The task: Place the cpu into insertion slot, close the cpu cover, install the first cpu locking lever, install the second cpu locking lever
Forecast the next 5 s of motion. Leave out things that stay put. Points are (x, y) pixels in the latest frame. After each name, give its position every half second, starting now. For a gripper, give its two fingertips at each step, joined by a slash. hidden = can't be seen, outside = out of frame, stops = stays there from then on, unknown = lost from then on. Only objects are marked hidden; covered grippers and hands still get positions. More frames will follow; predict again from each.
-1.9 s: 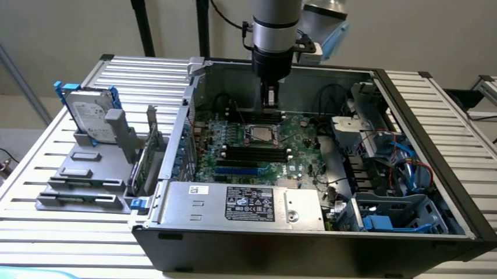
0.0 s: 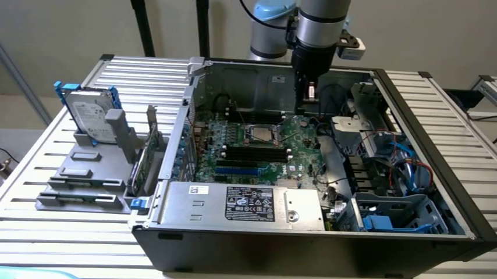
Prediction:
metal cpu locking lever: (288, 137) (288, 137) (288, 137) (288, 137) (288, 137) (288, 137) (288, 137) (287, 136) (286, 134) (283, 132) (279, 130)
gripper: (299, 115)/(299, 115) (306, 116)/(306, 115) (308, 118)/(308, 118) (308, 120)/(308, 120) (307, 123)/(307, 123) (306, 126)/(306, 126) (304, 127)/(304, 127) (299, 127)/(298, 127) (296, 127)/(296, 126) (293, 126)/(293, 126) (288, 126)/(288, 126)

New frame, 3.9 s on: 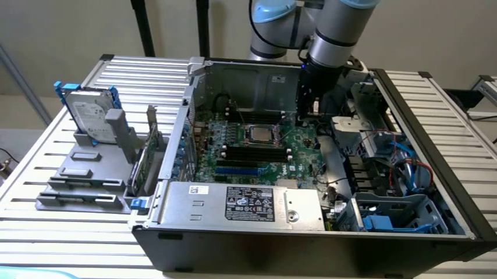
metal cpu locking lever: (287, 135) (283, 133) (280, 130) (276, 128) (269, 132) (266, 134) stops
gripper: (296, 127)/(296, 126) (294, 126)/(294, 126) (289, 126)/(289, 126) (285, 126)/(285, 126) (280, 126)/(280, 125) (275, 125)/(275, 125) (271, 125)/(271, 125) (266, 126)/(266, 125) (264, 126)/(264, 126) stops

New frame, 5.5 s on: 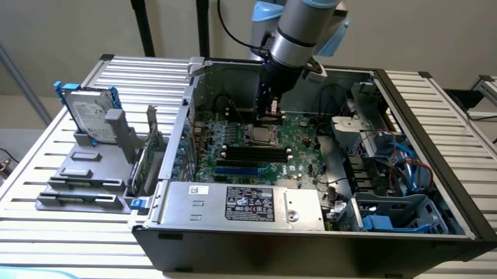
gripper: (255, 126)/(255, 126) (254, 129)/(254, 129) (251, 131)/(251, 131) (248, 133)/(248, 133) (246, 134)/(246, 133) (245, 134)/(245, 134) (245, 135)/(245, 135) (244, 135)/(244, 135) (244, 135)/(244, 134) (244, 132)/(244, 132) (241, 132)/(241, 132)

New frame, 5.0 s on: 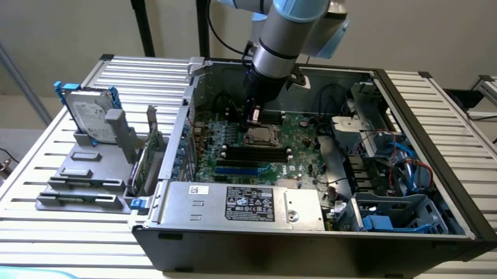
gripper: (241, 132)/(241, 132) (236, 132)/(236, 132) (232, 131)/(232, 131) (232, 130)/(232, 130) (232, 130)/(232, 130) (232, 130)/(232, 130) (229, 129)/(229, 129) (224, 126)/(224, 126) (221, 125)/(221, 125) stops

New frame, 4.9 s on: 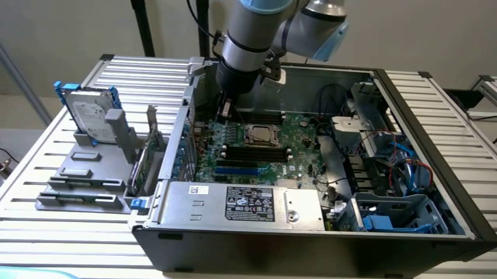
gripper: (220, 122)/(220, 122) (220, 120)/(220, 119) (221, 118)/(221, 117) (222, 116)/(222, 116) (223, 115)/(223, 115) (224, 114)/(224, 114) (225, 113)/(225, 113) (226, 111)/(226, 110) (227, 109)/(227, 108) stops

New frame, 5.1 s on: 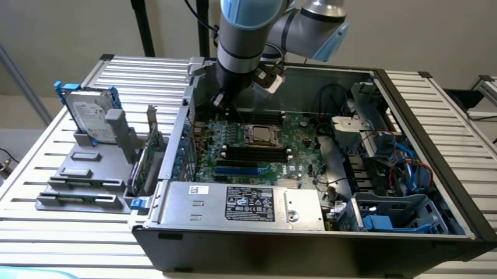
metal cpu locking lever: (239, 114) (240, 113) (241, 113) (242, 112) (242, 112) (244, 112) (246, 112) (253, 115) stops
gripper: (228, 107)/(228, 107) (229, 106)/(229, 106) (231, 106)/(231, 106) (233, 106)/(233, 106) (235, 106)/(235, 106) (237, 106)/(237, 106) (240, 106)/(240, 106) (246, 106)/(246, 106) (249, 107)/(249, 106) (249, 108)/(249, 108) (249, 111)/(249, 111)

